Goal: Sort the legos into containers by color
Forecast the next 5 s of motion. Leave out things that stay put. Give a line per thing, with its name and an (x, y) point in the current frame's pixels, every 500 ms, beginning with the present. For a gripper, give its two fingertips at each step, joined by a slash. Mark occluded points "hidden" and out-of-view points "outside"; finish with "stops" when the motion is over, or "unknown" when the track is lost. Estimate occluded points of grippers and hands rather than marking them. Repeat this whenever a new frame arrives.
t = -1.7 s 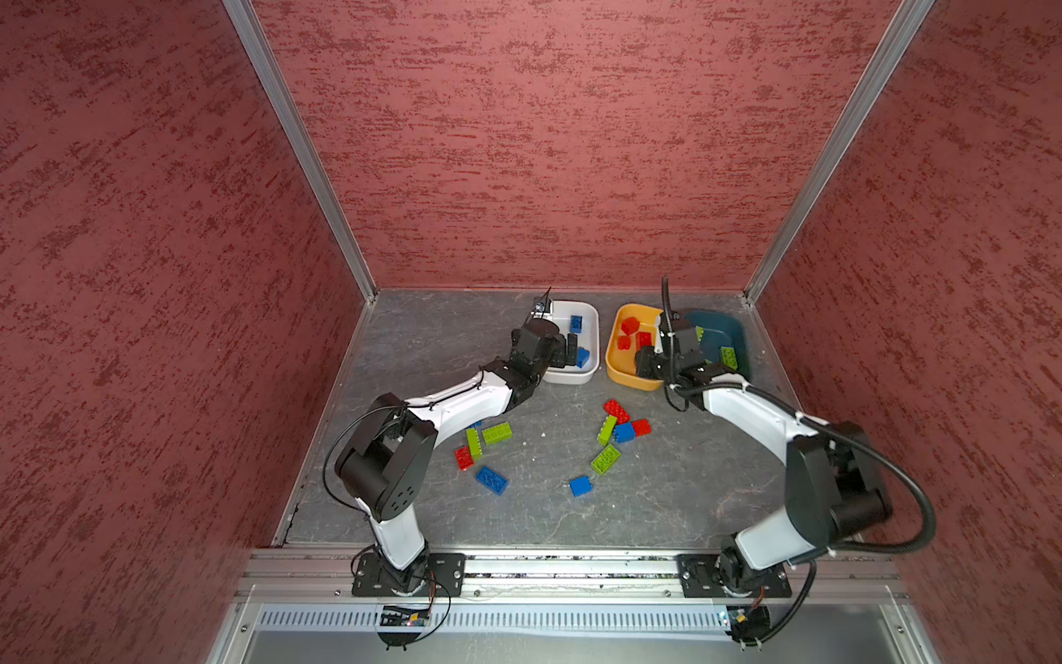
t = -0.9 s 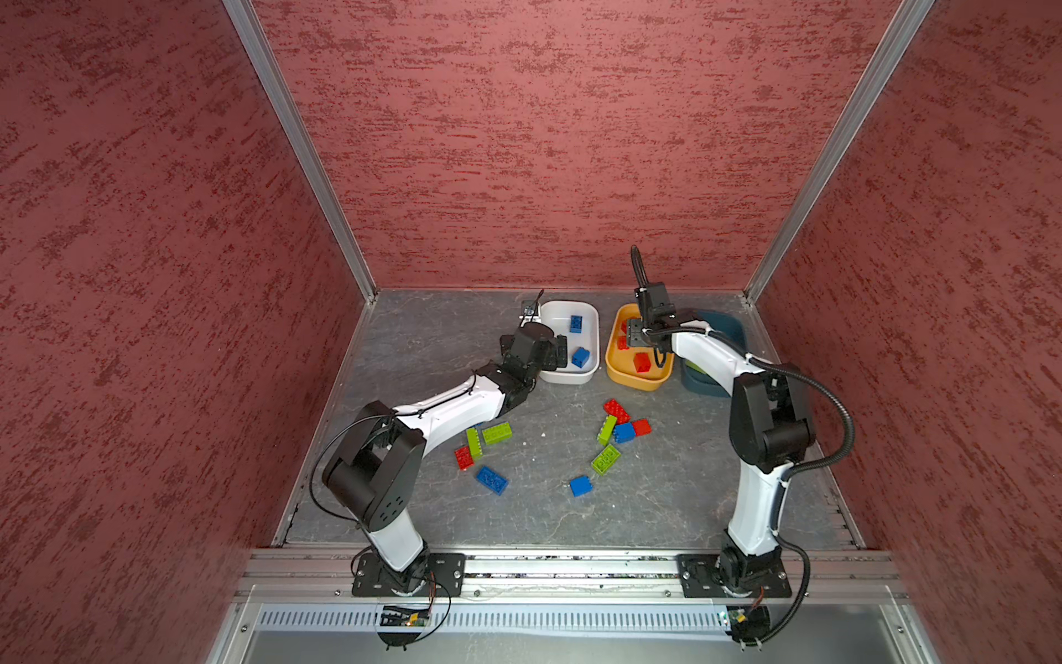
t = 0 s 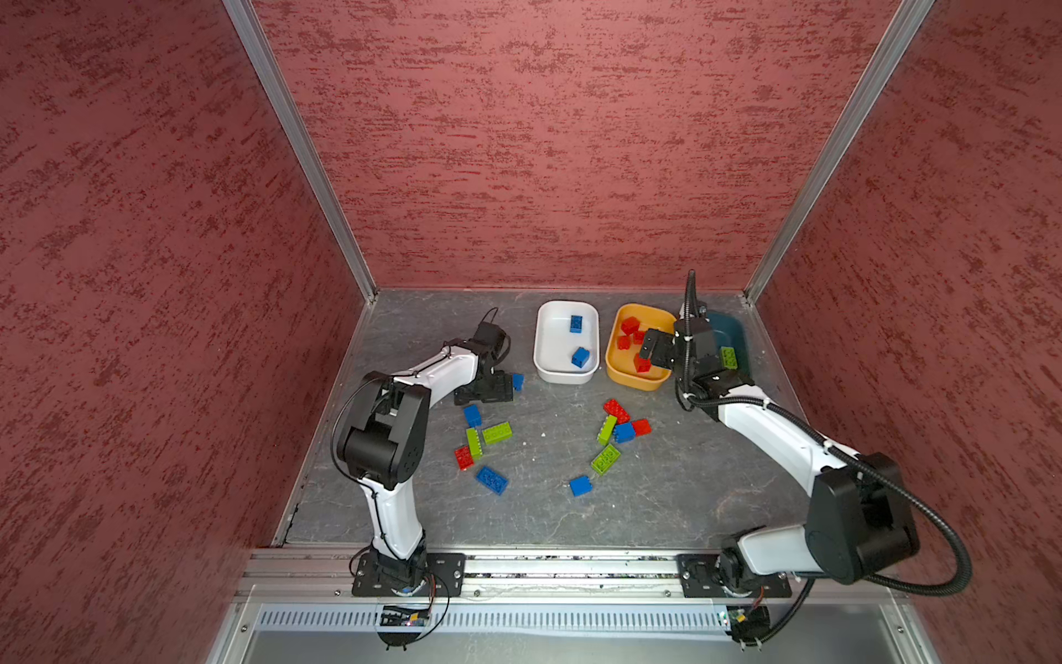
lime green brick: hidden hidden (508, 393) hidden (596, 385) (614, 387) (641, 370) (676, 355) (710, 339) hidden hidden
robot's left gripper: (471, 400)/(505, 397) (487, 392)/(523, 393) (503, 391)/(526, 394) (536, 385)/(552, 391) (595, 373)/(604, 391) (614, 374)/(620, 394) (598, 342)/(621, 377) (527, 339)/(563, 350) (503, 363)/(536, 363) (514, 377)/(541, 379) (542, 346)/(555, 347)
robot's right gripper: (647, 334)/(686, 345) (648, 332)/(687, 343) (648, 332)/(687, 344) (641, 338)/(674, 348) (611, 367)/(629, 372) (605, 380)/(610, 382) (665, 346)/(671, 349) (718, 335)/(726, 339) (706, 319)/(741, 335) (708, 329)/(741, 349) (703, 337)/(735, 357)

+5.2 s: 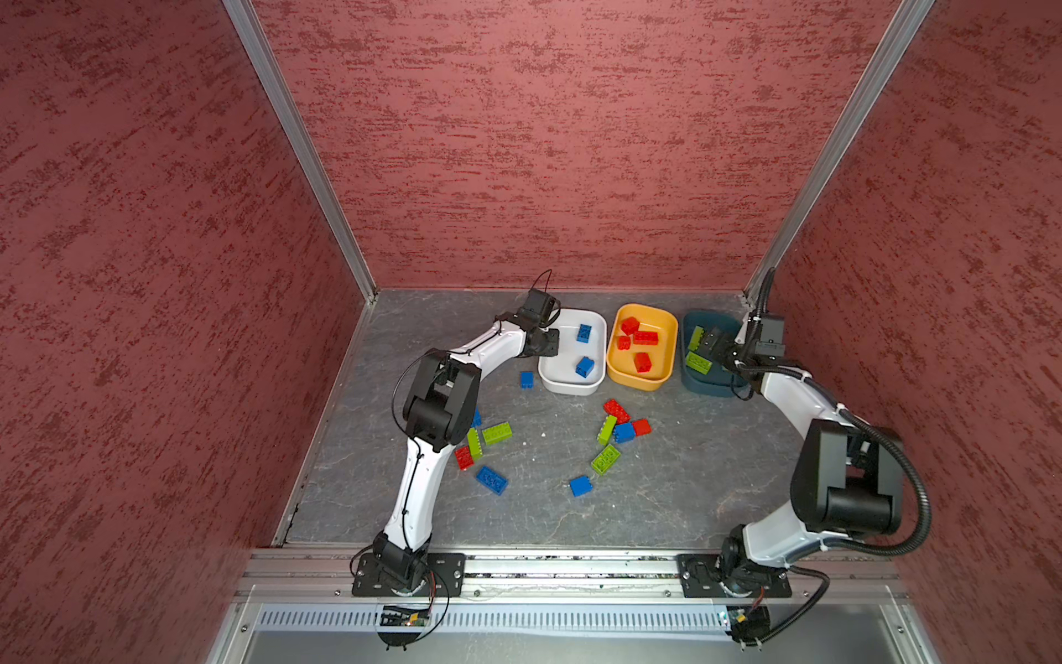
small blue brick: (526, 378) (526, 378) (526, 382) (523, 383) (508, 387) hidden hidden (561, 365) stops
robot's left gripper: (540, 345)/(552, 346) (509, 346)/(531, 345) (510, 378)/(534, 376) (513, 376)/(534, 376) (504, 380)/(516, 380) (524, 342)/(536, 342) (559, 345)/(578, 348) (544, 341)/(580, 347) (534, 335)/(571, 339) (527, 342)/(564, 346) (521, 344)/(558, 346)
robot's right gripper: (703, 339)/(736, 358) (700, 344)/(733, 364) (700, 344)/(733, 364) (698, 342)/(730, 361) (661, 345)/(692, 360) (650, 362)/(681, 378) (649, 367)/(681, 382) (628, 398)/(657, 406) (611, 428)/(632, 427) stops

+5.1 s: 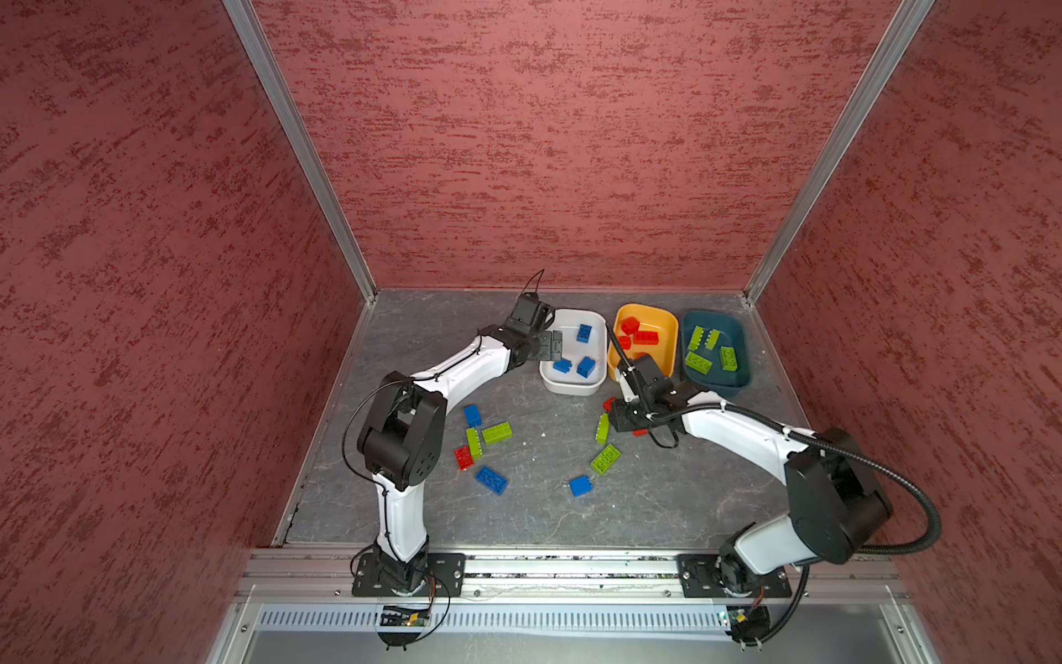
blue brick: (471, 415) (471, 415) (471, 415) (471, 415) hidden hidden hidden (576, 355) stops
small red brick: (640, 427) (640, 427) (640, 427) (640, 427) (640, 427) (640, 427) hidden hidden hidden hidden (622, 354)
robot's left gripper: (518, 343)/(555, 344) (494, 352)/(532, 349) (460, 386)/(493, 380) (461, 417)/(483, 411) (484, 404)/(496, 402) (546, 343)/(558, 342) (569, 331)/(582, 331) (552, 331)/(588, 332) (526, 328)/(564, 327) (524, 325)/(562, 321) (512, 336)/(551, 330)
robot's right gripper: (610, 419)/(625, 417) (572, 359)/(587, 358) (544, 320)/(570, 318) (579, 329)/(617, 329) (605, 338)/(642, 343) (629, 396)/(663, 403) (634, 426)/(661, 428) (631, 428)/(652, 428) (634, 421)/(651, 420) (635, 353)/(651, 354) (626, 369)/(651, 370)

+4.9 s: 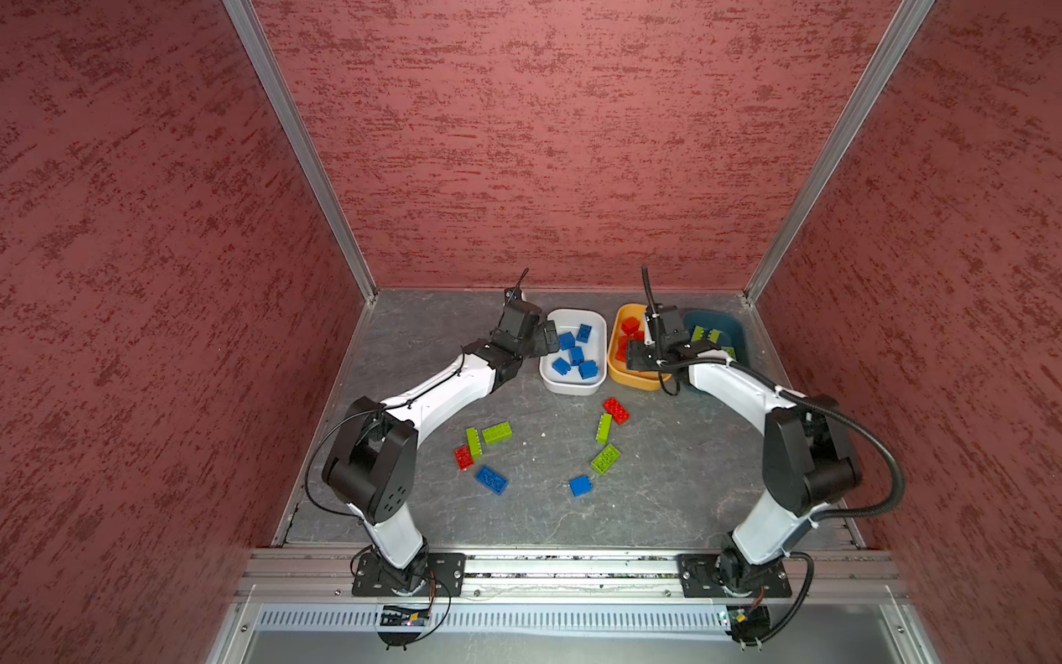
long red brick: (616, 410) (616, 410) (616, 410) hidden hidden (655, 352) hidden (655, 350) stops
narrow lime green brick: (602, 428) (602, 428) (602, 428) (602, 428) (602, 428) (602, 428) (602, 428) (602, 428) hidden hidden (622, 397)
robot's left gripper: (513, 335)/(552, 330) (512, 335)/(550, 327) (510, 336)/(548, 327) (511, 336)/(549, 328) (530, 332)/(568, 329) (532, 333)/(569, 330) (533, 334)/(571, 332) (532, 337)/(569, 334) (526, 340)/(564, 337) (526, 341)/(564, 337) (564, 345)/(602, 352)
robot's right gripper: (626, 355)/(651, 356) (622, 416)/(646, 415) (617, 419)/(639, 416) (612, 413)/(624, 410) (641, 349)/(653, 348) (649, 343)/(670, 339) (638, 371)/(665, 376) (595, 419)/(620, 426) (583, 429)/(601, 430) (591, 426)/(600, 426) (654, 380)/(662, 383)

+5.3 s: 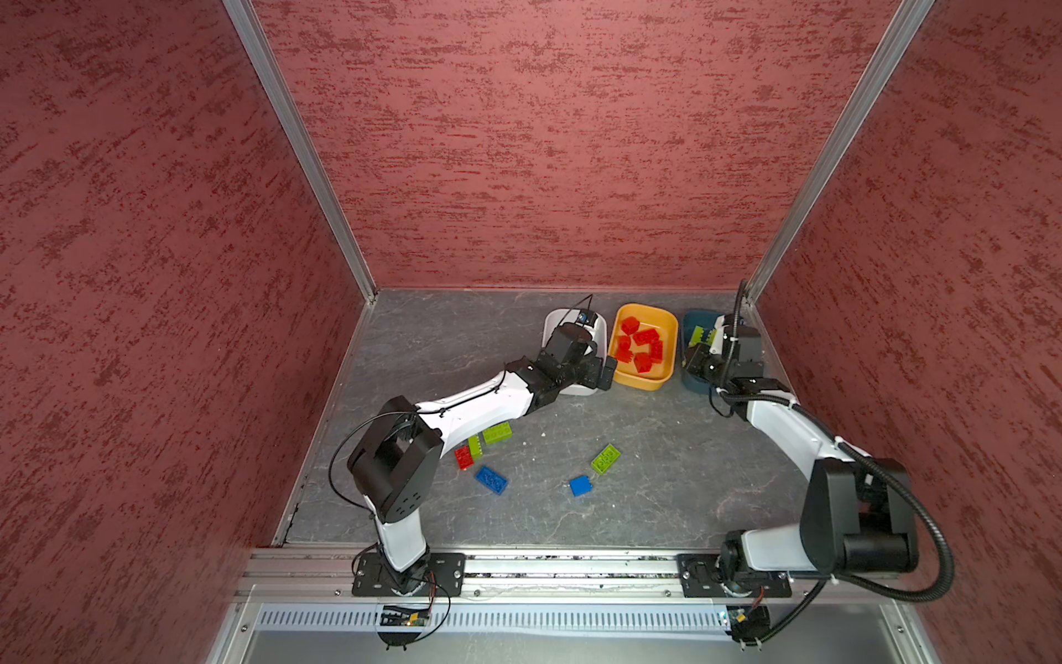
robot's left gripper: (577, 350)/(615, 363) (570, 349)/(608, 362) (569, 346)/(608, 358) (563, 348)/(602, 356) (546, 347)/(585, 349) (540, 348)/(580, 348) (527, 351)/(566, 349) (561, 352)/(597, 356) (580, 348)/(617, 358) (560, 343)/(599, 350) (511, 378)/(551, 375)
robot's right gripper: (687, 351)/(695, 355) (716, 347)/(730, 351) (699, 345)/(729, 349) (658, 361)/(697, 362) (599, 435)/(633, 424) (590, 468)/(618, 450) (599, 453)/(623, 443) (646, 394)/(670, 398) (693, 345)/(714, 357) (702, 322)/(733, 337) (682, 316)/(717, 329)

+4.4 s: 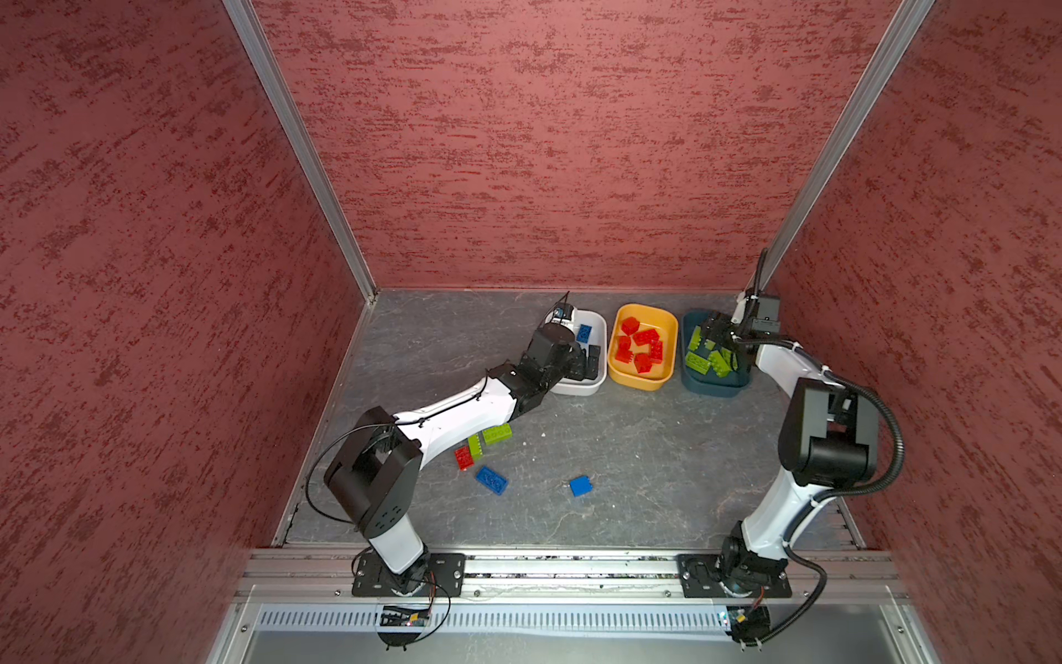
long blue brick: (491, 478) (491, 478) (491, 478) (493, 479) (513, 465) hidden hidden (554, 355) stops
robot's left gripper: (559, 342)/(599, 349) (520, 371)/(560, 369) (468, 445)/(508, 430) (477, 491)/(507, 474) (497, 475)/(511, 470) (550, 390)/(563, 388) (552, 338)/(575, 336) (530, 341)/(568, 338) (501, 355)/(538, 346) stops
robot's right gripper: (705, 323)/(732, 336) (686, 315)/(721, 329) (687, 322)/(723, 337) (687, 322)/(723, 338) (693, 323)/(730, 339) (641, 362)/(675, 371) (599, 409)/(633, 412) (572, 456)/(607, 445) (571, 493)/(595, 478) (578, 490)/(594, 481) (584, 452)/(600, 445)

